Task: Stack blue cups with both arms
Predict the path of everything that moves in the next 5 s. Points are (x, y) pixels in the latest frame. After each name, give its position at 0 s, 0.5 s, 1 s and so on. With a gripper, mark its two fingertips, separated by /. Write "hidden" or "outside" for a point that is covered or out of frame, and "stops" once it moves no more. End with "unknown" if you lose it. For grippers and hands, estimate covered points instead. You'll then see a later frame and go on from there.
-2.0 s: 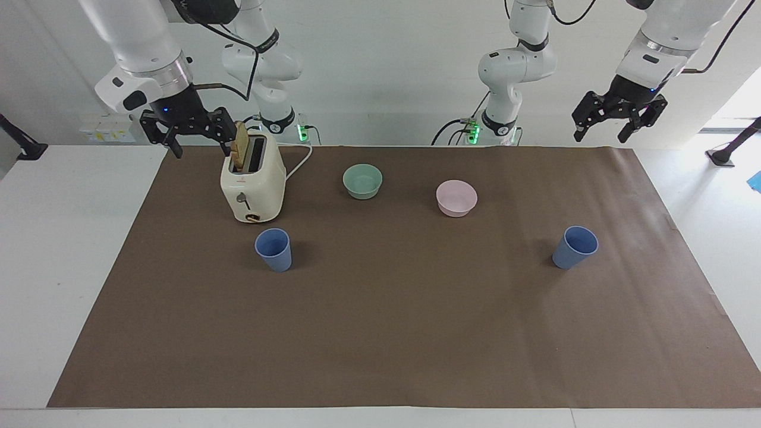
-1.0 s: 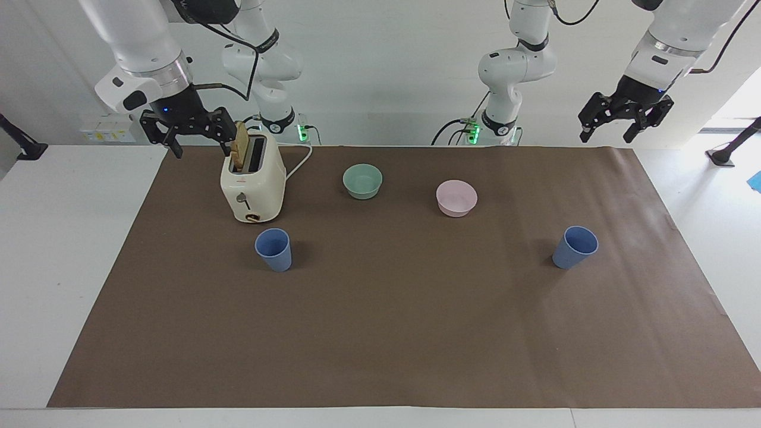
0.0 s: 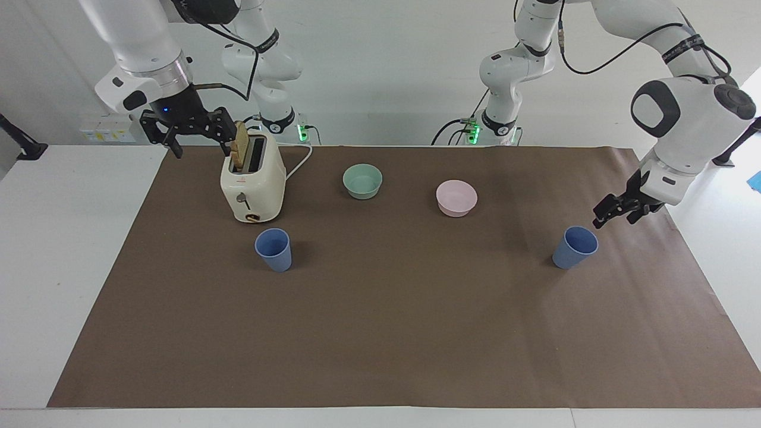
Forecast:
blue cup: (574, 247) (574, 247) (574, 247) (577, 248) (559, 245) (471, 239) (406, 240) (404, 244) stops
robot's left gripper: (600, 226)/(631, 221) (582, 235)/(611, 230) (578, 239)/(605, 234) (589, 244)/(593, 243) (594, 240)/(596, 239) (478, 227)/(480, 226) (417, 239)/(418, 239) (417, 241)/(418, 240) (413, 243)/(429, 241) (433, 241)/(466, 235) (508, 217)/(545, 214)
robot's right gripper: (181, 155)/(226, 153) (181, 155)/(226, 153) (181, 155)/(226, 153) (181, 155)/(226, 153) (181, 155)/(226, 153) (181, 155)/(226, 153) (181, 155)/(226, 153) (181, 155)/(226, 153) (180, 156)/(225, 154) (187, 176)/(230, 175) (204, 218)/(243, 216)

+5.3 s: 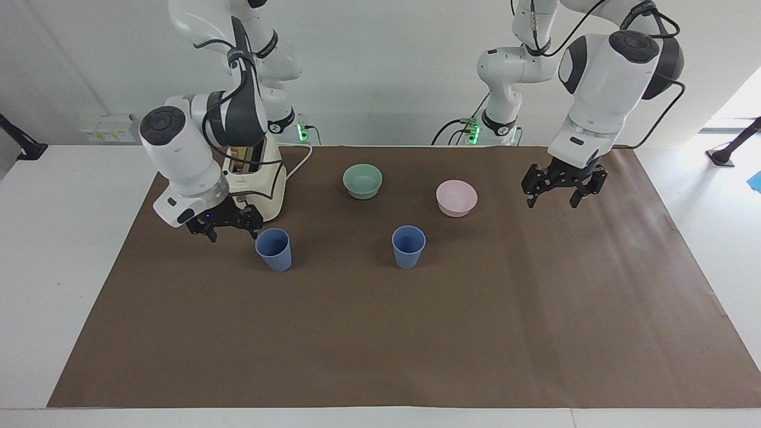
blue cup: (274, 250) (274, 250) (274, 250) (275, 249) (283, 246) (294, 229) (331, 212) (376, 210) (397, 216) (409, 220) (410, 222)
robot's left gripper: (533, 205)/(573, 205) (566, 161)/(610, 164) (568, 151)/(612, 154) (570, 142)/(614, 145) stops
robot's right gripper: (216, 240)/(254, 237) (227, 250)/(263, 247) (233, 247)/(268, 243) (251, 247)/(268, 244) (262, 246)/(263, 246) (275, 225)/(277, 224) (312, 207)/(313, 207) (357, 203)/(359, 203) (386, 212)/(387, 212) (392, 215)/(394, 215) (392, 216)/(393, 216)

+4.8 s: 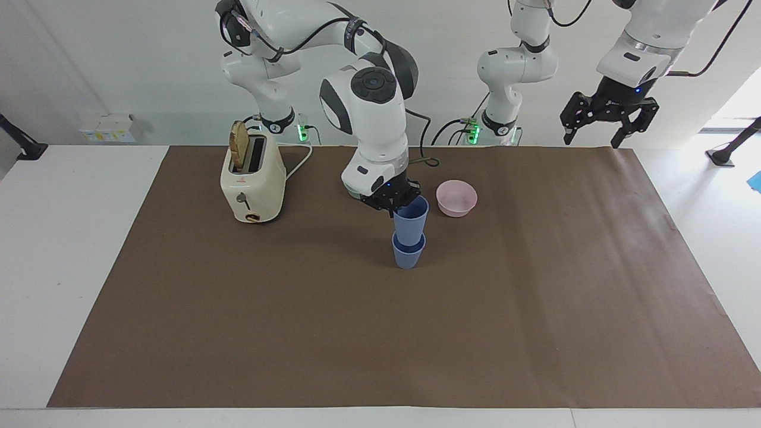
blue cup: (410, 220) (409, 226) (409, 230) (409, 235) (410, 242) stops
robot's right gripper: (392, 215)/(394, 215) (392, 222)/(393, 222) (391, 226)/(393, 226) (392, 230)/(395, 229) (376, 232)/(406, 228) (335, 233)/(373, 230) (250, 225)/(294, 219) (191, 187)/(239, 184) (191, 165)/(238, 164) (183, 143)/(230, 142) (183, 143)/(230, 141)

